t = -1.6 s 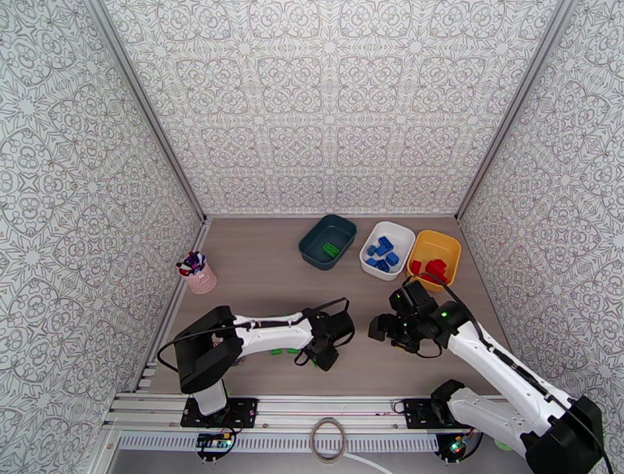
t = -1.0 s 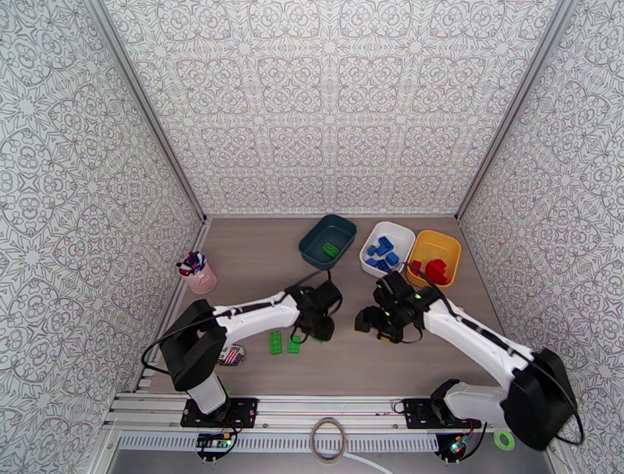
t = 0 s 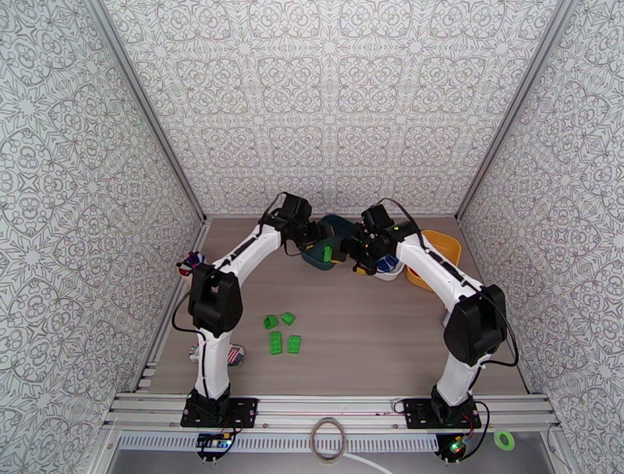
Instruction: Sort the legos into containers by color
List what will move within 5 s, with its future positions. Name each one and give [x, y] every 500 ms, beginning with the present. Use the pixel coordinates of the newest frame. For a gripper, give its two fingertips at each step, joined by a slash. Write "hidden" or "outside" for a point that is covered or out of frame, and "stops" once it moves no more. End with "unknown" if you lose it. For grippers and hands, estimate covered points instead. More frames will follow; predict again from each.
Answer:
green rectangular lego brick: [293, 344] [293, 344] [293, 344] [293, 344] [293, 344] [299, 335] [304, 320] [306, 290] [312, 265] [319, 241] [322, 239]
left gripper: [331, 234]/[309, 247] [321, 266]/[299, 274] [311, 297]/[289, 300] [306, 338]/[282, 338] [304, 348]/[285, 347] [308, 337]/[292, 338] [311, 319]/[297, 323] [309, 288]/[297, 296] [309, 273]/[292, 284] [309, 258]/[288, 272] [297, 296]/[274, 304]
right gripper: [335, 260]/[360, 271] [329, 281]/[354, 290] [323, 302]/[348, 309] [330, 325]/[356, 329] [332, 330]/[359, 334] [325, 324]/[351, 328] [318, 311]/[343, 315] [322, 281]/[343, 290] [326, 279]/[348, 289] [331, 277]/[352, 288] [320, 297]/[344, 302]

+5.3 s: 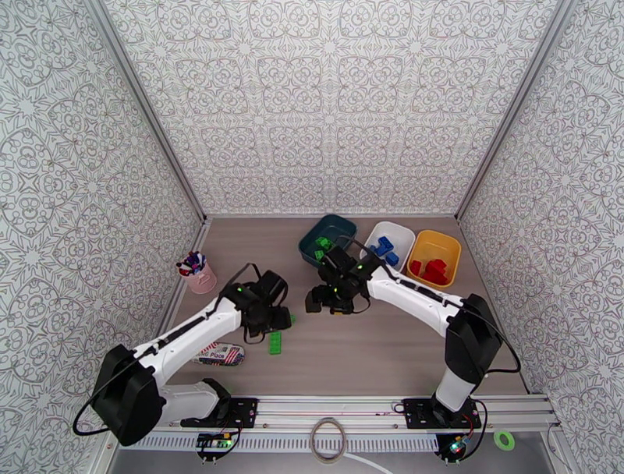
long green lego brick: [275, 342] [275, 342] [276, 342] [289, 315] [306, 281] [322, 248] [330, 239] stops
left gripper: [289, 326]/[265, 331] [286, 344]/[264, 347] [284, 346]/[268, 349] [296, 317]/[281, 321] [311, 280]/[297, 287] [326, 243]/[312, 253] [321, 244]/[302, 255] [311, 265]/[288, 274] [304, 301]/[282, 301] [306, 323]/[283, 318] [301, 328]/[285, 323]
right gripper: [311, 311]/[337, 313] [319, 327]/[347, 329] [321, 330]/[349, 332] [323, 310]/[350, 316] [327, 285]/[351, 297] [330, 260]/[352, 278] [333, 259]/[355, 276] [333, 272]/[355, 287] [330, 294]/[353, 306] [337, 302]/[360, 313] [338, 303]/[362, 315]

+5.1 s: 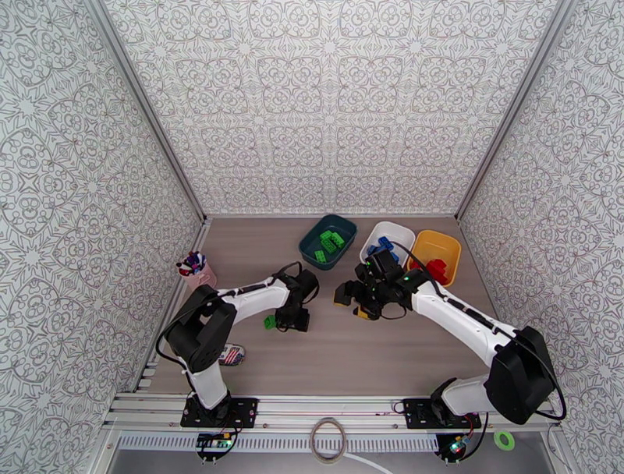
small green lego brick: [292, 323] [298, 314] [310, 285] [318, 255] [321, 249] stops
green square lego brick: [271, 322] [271, 322] [271, 322] [271, 322] [271, 322] [272, 322] [273, 324] [275, 326] [280, 331] [286, 334] [287, 335]
left gripper: [300, 328]/[286, 324] [306, 317]/[293, 317] [316, 285]/[304, 291] [316, 258]/[302, 267] [309, 256]/[290, 268] [303, 263]/[281, 276] [299, 283]/[277, 293] [295, 303]/[273, 311] [296, 322]/[273, 325] [299, 334]/[276, 335] [295, 336]/[278, 336]
right gripper: [338, 303]/[362, 315] [335, 300]/[357, 312] [332, 284]/[353, 295] [333, 268]/[354, 278] [332, 271]/[354, 282] [332, 278]/[355, 289] [333, 291]/[357, 300] [335, 304]/[359, 312] [337, 314]/[362, 322] stops

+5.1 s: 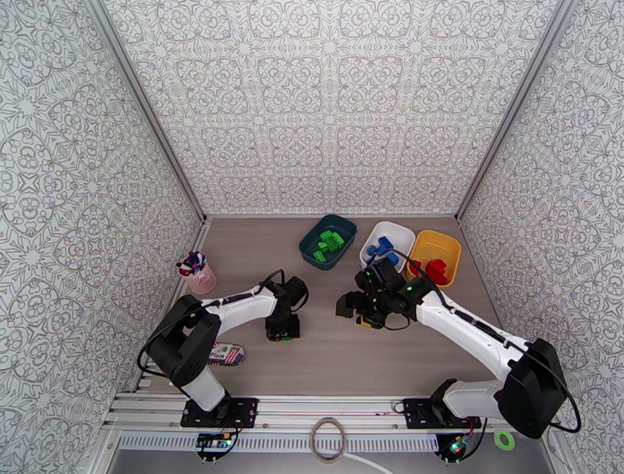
green square lego brick: [287, 335] [298, 317] [315, 283] [332, 244] stops
left gripper: [294, 335]/[279, 336] [305, 317]/[291, 320] [317, 280]/[300, 289] [329, 238]/[307, 254] [297, 246]/[275, 258] [268, 255]/[245, 267] [250, 271]/[223, 289] [245, 284]/[205, 292] [244, 278]/[205, 286] [242, 272]/[205, 279] [241, 268]/[205, 275]
right gripper: [340, 315]/[365, 325] [336, 312]/[361, 321] [342, 299]/[366, 309] [350, 285]/[373, 296] [374, 271]/[398, 283] [398, 261]/[424, 272] [418, 264]/[447, 271] [409, 272]/[441, 274] [409, 270]/[442, 271] stops

